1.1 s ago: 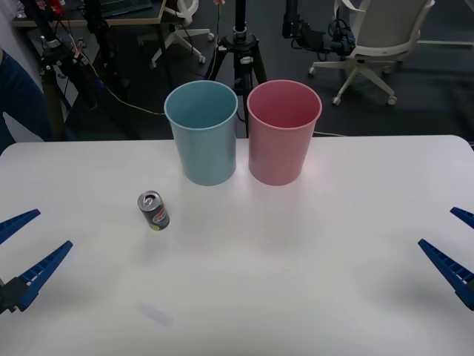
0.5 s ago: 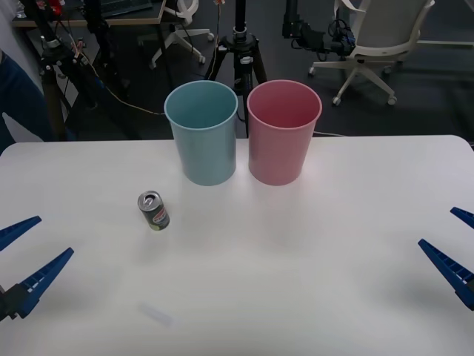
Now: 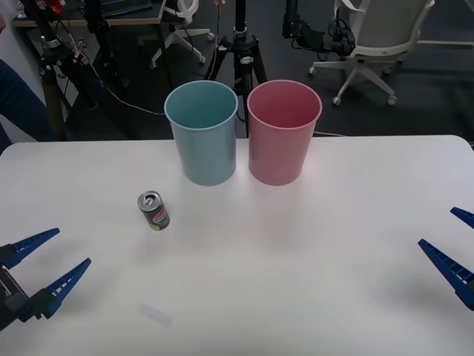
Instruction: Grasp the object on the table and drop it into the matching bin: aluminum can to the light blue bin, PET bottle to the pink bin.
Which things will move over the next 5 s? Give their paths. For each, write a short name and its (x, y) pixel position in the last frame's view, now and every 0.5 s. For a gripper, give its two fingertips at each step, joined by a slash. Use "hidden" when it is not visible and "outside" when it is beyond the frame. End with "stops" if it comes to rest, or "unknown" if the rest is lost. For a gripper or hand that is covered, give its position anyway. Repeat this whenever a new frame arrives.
black aluminum soda can: (153, 211) (153, 211) (153, 211) (153, 211) (153, 211) (153, 211) (152, 210) (140, 206) (121, 202) (103, 188) (107, 151)
robot's left gripper: (86, 260)/(57, 232) (107, 251)/(79, 225) (140, 248)/(115, 221) (153, 236)/(126, 212) (159, 221)/(130, 199) (171, 214)/(142, 194) (171, 208)/(151, 196) (164, 203)/(162, 202) (139, 195)/(137, 193) (114, 187)/(112, 186) (113, 144)/(111, 142)

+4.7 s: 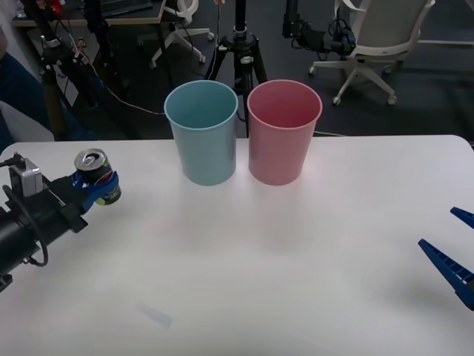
black aluminum soda can: (98, 177) (115, 128) (136, 83) (173, 62) (184, 63) (191, 65) hidden hidden hidden hidden hidden
robot's left gripper: (113, 169)/(111, 168) (115, 120)/(113, 118) (153, 75)/(151, 73) (188, 55)/(186, 54) (198, 54)/(196, 53) (206, 60)/(199, 57) (220, 64)/(184, 50) (219, 64)/(182, 49) (187, 70)/(151, 53) (159, 101)/(126, 76) (128, 145)/(98, 121)

